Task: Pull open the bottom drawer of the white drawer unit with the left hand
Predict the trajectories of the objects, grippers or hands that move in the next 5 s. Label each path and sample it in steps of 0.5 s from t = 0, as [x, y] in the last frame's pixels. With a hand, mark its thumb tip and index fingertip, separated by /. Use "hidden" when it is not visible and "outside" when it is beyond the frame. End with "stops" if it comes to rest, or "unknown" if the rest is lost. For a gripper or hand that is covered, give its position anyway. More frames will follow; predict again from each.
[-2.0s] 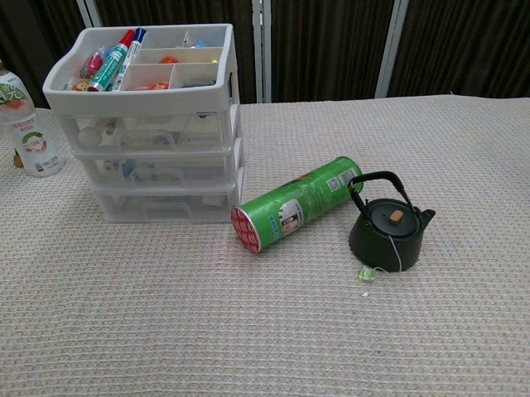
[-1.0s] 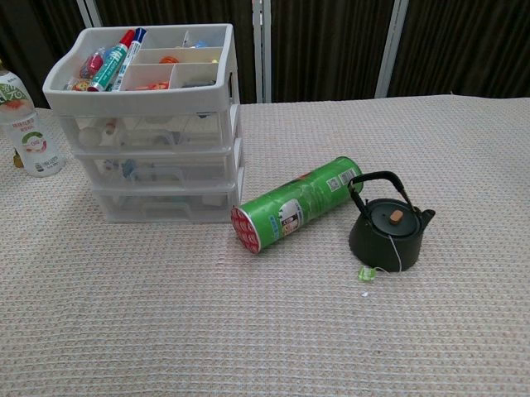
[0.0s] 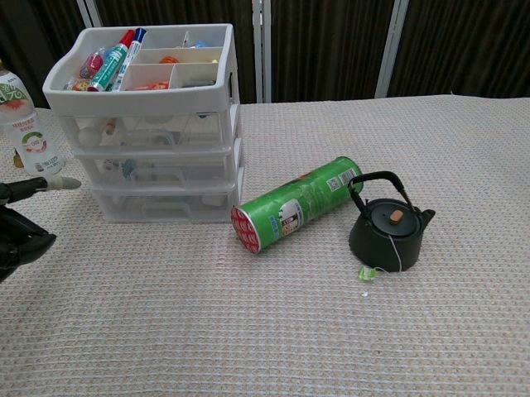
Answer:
translucent bottom drawer: [170, 189] [170, 189] [170, 189] [170, 189] [170, 188] [171, 188] [171, 187] [171, 187] [171, 190] [170, 198] [169, 200]
left robot hand: [2, 278]/[80, 184] [61, 285]/[122, 200] [103, 290]/[152, 211] [133, 290]/[172, 216] [150, 287]/[183, 215] [152, 287]/[190, 215] [152, 287]/[189, 213] [152, 285]/[189, 213] [143, 289]/[192, 218] [129, 302]/[187, 227] [112, 309]/[165, 228]

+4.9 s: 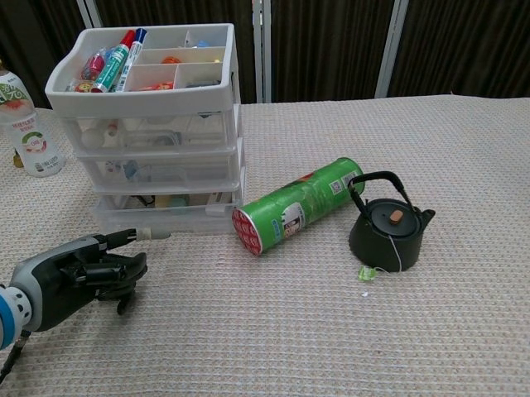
translucent bottom drawer: [169, 200] [169, 200] [169, 201] [167, 207] [162, 230] [156, 248] stops
small teal block: [178, 203] [178, 203] [178, 203] [177, 208] [171, 238] [165, 260] [162, 264] stops
left robot hand: [120, 313]/[170, 234] [79, 291]/[146, 204] [54, 280]/[132, 207] [41, 281]/[125, 223] [30, 292]/[113, 256] [75, 276]/[100, 276] [82, 289]/[106, 248] [86, 249]/[109, 208] [115, 247]/[142, 215] [124, 255]/[159, 226] [133, 252]/[170, 229]

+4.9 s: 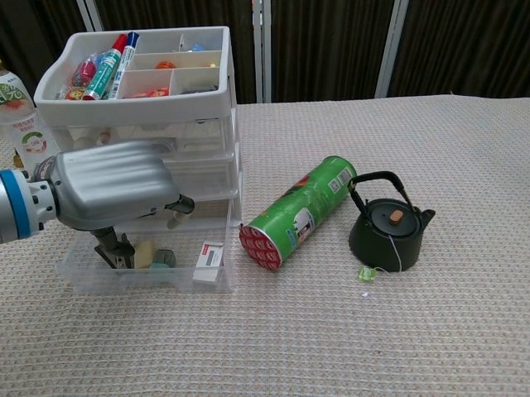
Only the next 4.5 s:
small teal block: [162, 264] [162, 264] [162, 264] [162, 264] [159, 265] [152, 256] [136, 235] [67, 233] [21, 245] [26, 265]
left robot hand: [132, 251]/[170, 227] [133, 257]/[170, 237] [135, 263]/[171, 246] [139, 264]/[177, 250] [145, 264]/[170, 256] [140, 252]/[161, 245] [125, 228]/[144, 222] [54, 227]/[77, 218] [2, 235]/[23, 225] [0, 245]/[11, 236]

